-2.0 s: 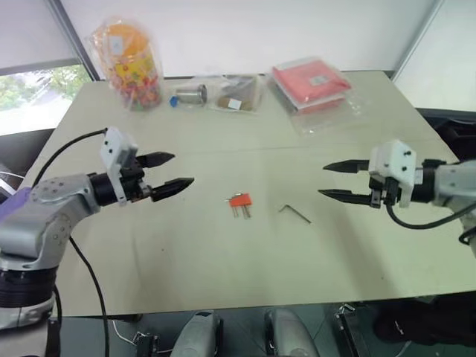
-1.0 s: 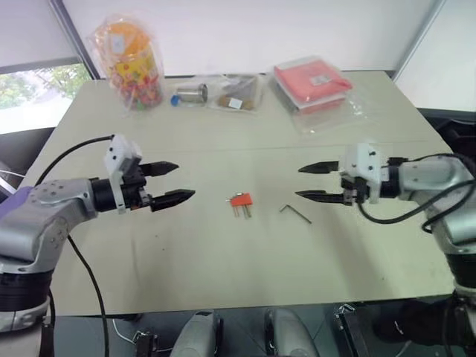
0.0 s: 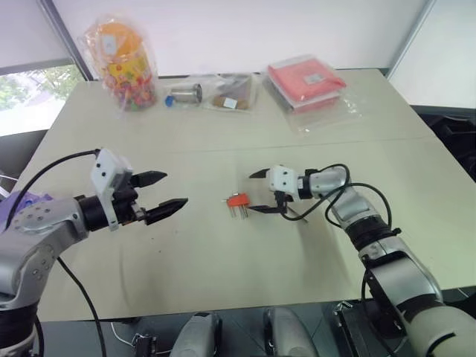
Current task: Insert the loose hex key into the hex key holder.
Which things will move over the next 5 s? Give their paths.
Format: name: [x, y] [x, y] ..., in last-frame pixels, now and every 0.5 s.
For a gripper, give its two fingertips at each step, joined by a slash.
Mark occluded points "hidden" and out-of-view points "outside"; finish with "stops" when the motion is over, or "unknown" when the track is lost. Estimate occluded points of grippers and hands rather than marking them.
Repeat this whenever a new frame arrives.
orange hex key holder: [237, 202] [234, 203] [230, 201] [242, 163] [236, 149] [235, 147] [236, 146] [234, 145] [230, 143] [227, 141] [226, 140]
L-shaped metal hex key: [292, 213] [290, 212] [288, 211] [291, 212] [292, 212] [292, 212] [292, 212] [292, 212] [292, 212] [292, 212] [291, 196]
left gripper: [167, 174]/[188, 199] [165, 173]/[188, 197] [163, 170]/[187, 194] [179, 149]/[200, 173] [210, 134]/[227, 156] [225, 136]/[238, 152] [225, 140]/[236, 148] [224, 140]/[234, 147] [219, 141]/[230, 146] [216, 139]/[227, 144] [215, 137]/[226, 142]
right gripper: [248, 177]/[246, 207] [241, 180]/[240, 210] [236, 189]/[235, 205] [250, 154]/[249, 168] [246, 138]/[246, 154] [245, 136]/[246, 153] [259, 140]/[256, 160] [282, 146]/[274, 173] [306, 169]/[295, 199] [297, 186]/[285, 211] [286, 187]/[279, 196]

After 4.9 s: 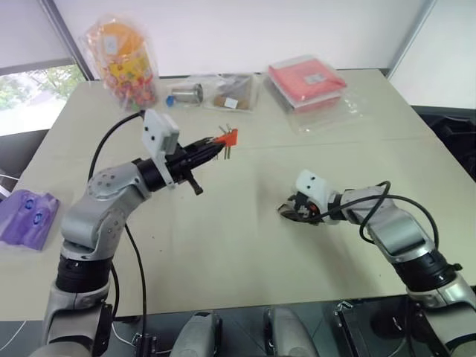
orange hex key holder: [226, 141] [228, 136] [231, 129] stops
L-shaped metal hex key: [293, 212] [282, 134] [260, 83] [242, 82] [239, 86] stops
left gripper: [215, 138]/[226, 144] [217, 134]/[228, 138] [220, 127]/[231, 132] [222, 124]/[233, 129] stops
right gripper: [287, 204]/[280, 213] [280, 121]/[276, 126] [261, 64]/[258, 67] [244, 63]/[240, 66] [240, 68]/[237, 71] stops

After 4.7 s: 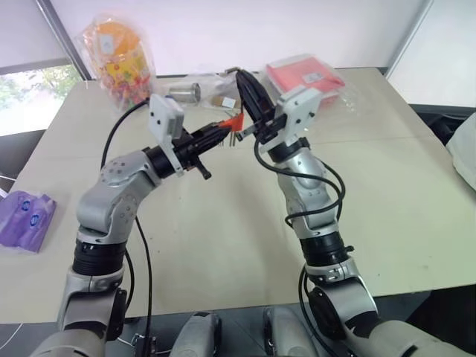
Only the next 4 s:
orange hex key holder: [231, 126] [231, 126] [231, 126] [231, 125] [231, 125] [233, 125] [242, 140] [255, 166] [267, 191]
L-shaped metal hex key: [239, 88] [237, 89] [236, 89] [237, 90] [238, 92] [241, 112] [250, 141] [262, 167] [274, 193]
left gripper: [221, 123]/[232, 127] [221, 123]/[232, 127] [221, 123]/[232, 127] [220, 123]/[232, 126] [220, 122]/[232, 125] [221, 122]/[233, 125] [227, 134]/[240, 138] [234, 153]/[251, 159] [241, 173]/[261, 181]
right gripper: [241, 69]/[237, 72] [239, 70]/[235, 73] [237, 71]/[234, 74] [238, 72]/[235, 75] [241, 73]/[234, 77] [272, 90]/[249, 103] [301, 108]/[270, 127] [318, 120]/[288, 141] [334, 132]/[305, 155]

